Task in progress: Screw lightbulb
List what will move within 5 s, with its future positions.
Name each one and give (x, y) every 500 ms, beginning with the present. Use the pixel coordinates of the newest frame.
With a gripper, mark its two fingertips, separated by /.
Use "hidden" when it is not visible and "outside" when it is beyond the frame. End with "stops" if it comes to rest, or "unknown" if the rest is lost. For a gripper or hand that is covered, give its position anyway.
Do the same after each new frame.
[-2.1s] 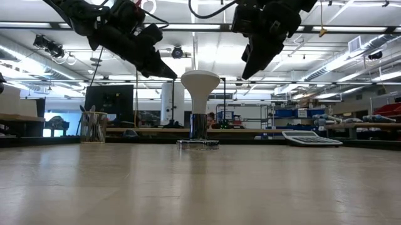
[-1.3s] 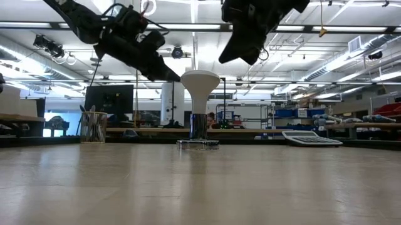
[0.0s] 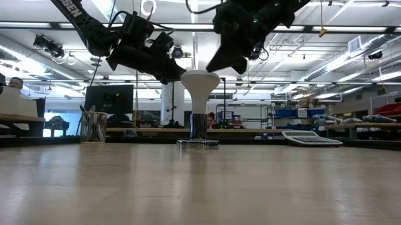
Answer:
robot's left gripper: (195, 78)/(195, 78) (194, 79)/(194, 79) (189, 81)/(189, 81) (187, 74)/(187, 74) (189, 67)/(189, 67) (188, 63)/(188, 63) (190, 75)/(190, 75) (190, 77)/(190, 77) (191, 76)/(191, 76) (190, 79)/(190, 79) (190, 80)/(190, 80)
robot's right gripper: (209, 70)/(209, 71) (210, 74)/(210, 74) (213, 77)/(213, 77) (217, 83)/(217, 84) (221, 74)/(221, 74) (218, 59)/(218, 59) (213, 69)/(213, 69) (218, 75)/(218, 76) stops

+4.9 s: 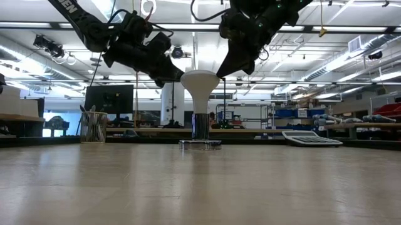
white lightbulb: (200, 90) (202, 89) (211, 91) (216, 91) (216, 91) (216, 91) (216, 91) (216, 91) (220, 91) (226, 91) (229, 91)
chrome lamp socket base: (200, 133) (204, 133) (220, 132) (216, 133) (216, 133) (216, 133) (216, 133) (217, 133) (222, 133) (228, 133) (229, 133)
robot's left gripper: (191, 80)/(191, 80) (189, 82)/(189, 82) (190, 79)/(190, 79) (191, 68)/(191, 68) (197, 76)/(197, 76) (206, 79)/(206, 79) (207, 80)/(207, 80) (207, 81)/(207, 81) (204, 77)/(204, 77) (207, 70)/(207, 70) (206, 72)/(206, 72)
robot's right gripper: (218, 76)/(218, 76) (222, 81)/(222, 81) (222, 82)/(222, 82) (226, 80)/(226, 80) (228, 60)/(228, 60) (230, 68)/(230, 68) (230, 75)/(230, 75) (232, 78)/(232, 78) (239, 86)/(239, 86) (240, 79)/(240, 79) (239, 64)/(239, 64)

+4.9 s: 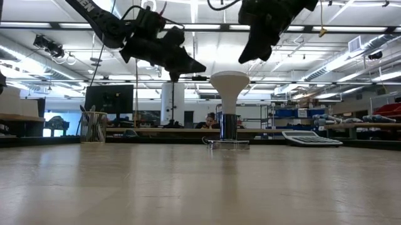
white lightbulb: (229, 91) (229, 91) (229, 91) (229, 91) (229, 91) (230, 90) (237, 90) (241, 91) stops
chrome lamp socket base: (229, 133) (229, 133) (229, 133) (229, 133) (230, 133) (233, 133) (238, 133) stops
robot's left gripper: (206, 69)/(206, 69) (220, 83)/(220, 83) (227, 82)/(227, 82) (226, 83)/(226, 83) (226, 83)/(226, 83) (222, 88)/(222, 88) (218, 86)/(218, 86) (215, 91)/(215, 91) (221, 77)/(221, 77) (233, 80)/(233, 80) (235, 81)/(235, 81)
robot's right gripper: (240, 62)/(240, 62) (240, 70)/(240, 70) (242, 74)/(242, 74) (243, 72)/(243, 72) (241, 84)/(241, 85) (247, 87)/(247, 87) (249, 91)/(249, 91) (253, 76)/(254, 76) (250, 69)/(250, 69) (253, 73)/(253, 73) (254, 77)/(254, 77)

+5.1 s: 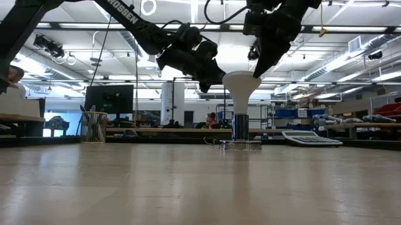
white lightbulb: (241, 91) (242, 91) (244, 92) (247, 92) (249, 92) (249, 92) (249, 92) (239, 92) (214, 91) (207, 91) (207, 91)
chrome lamp socket base: (241, 133) (244, 133) (246, 133) (248, 134) (249, 134) (249, 134) (249, 134) (240, 134) (214, 133) (206, 133) (206, 133)
robot's left gripper: (234, 82)/(234, 82) (229, 82)/(229, 82) (228, 80)/(228, 80) (230, 79)/(230, 79) (229, 76)/(229, 76) (225, 59)/(225, 59) (230, 53)/(230, 53) (228, 51)/(228, 51) (220, 52)/(220, 52) (216, 55)/(216, 55) (211, 63)/(211, 63)
robot's right gripper: (255, 77)/(255, 78) (261, 83)/(261, 83) (263, 87)/(263, 87) (263, 88)/(263, 88) (274, 89)/(274, 89) (279, 116)/(279, 116) (273, 132)/(273, 132) (263, 143)/(263, 144) (234, 143)/(234, 143) (228, 132)/(228, 132) (230, 100)/(230, 100)

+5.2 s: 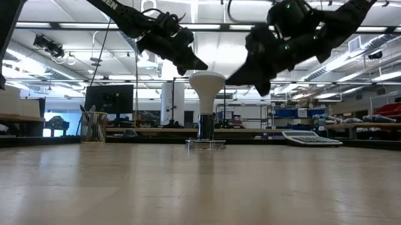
chrome lamp socket base: (206, 133) (206, 133) (207, 133) (208, 133) (209, 133) (210, 133) (211, 133) (212, 133) stops
robot's left gripper: (207, 67)/(207, 67) (207, 78)/(207, 78) (211, 83)/(211, 83) (206, 85)/(206, 85) (204, 85)/(204, 85) (204, 83)/(204, 83) (209, 87)/(209, 87) (209, 89)/(209, 89) (204, 88)/(204, 88) (204, 87)/(204, 87) (210, 83)/(210, 83)
robot's right gripper: (226, 84)/(226, 85) (201, 65)/(201, 65) (204, 78)/(204, 78) (211, 86)/(211, 86) (220, 95)/(220, 96) (230, 83)/(230, 83) (214, 72)/(214, 72) (216, 80)/(216, 80) (225, 91)/(225, 91) (231, 93)/(231, 94) (230, 77)/(230, 77)

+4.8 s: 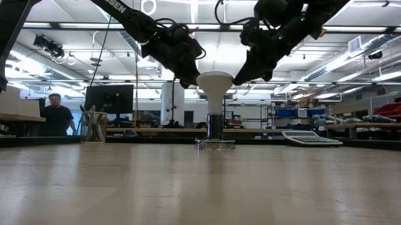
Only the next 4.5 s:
robot's left gripper: (207, 86)/(207, 86) (214, 87)/(214, 87) (216, 85)/(216, 85) (213, 88)/(213, 88) (210, 85)/(210, 85) (210, 81)/(210, 81) (213, 79)/(213, 79) (214, 87)/(214, 87) (206, 89)/(206, 89) (203, 89)/(203, 89)
robot's right gripper: (234, 83)/(234, 83) (223, 69)/(223, 69) (220, 80)/(220, 80) (226, 87)/(226, 88) (232, 95)/(232, 95) (238, 81)/(238, 81) (222, 72)/(222, 72) (226, 80)/(226, 80) (233, 90)/(233, 90) (237, 95)/(238, 95)

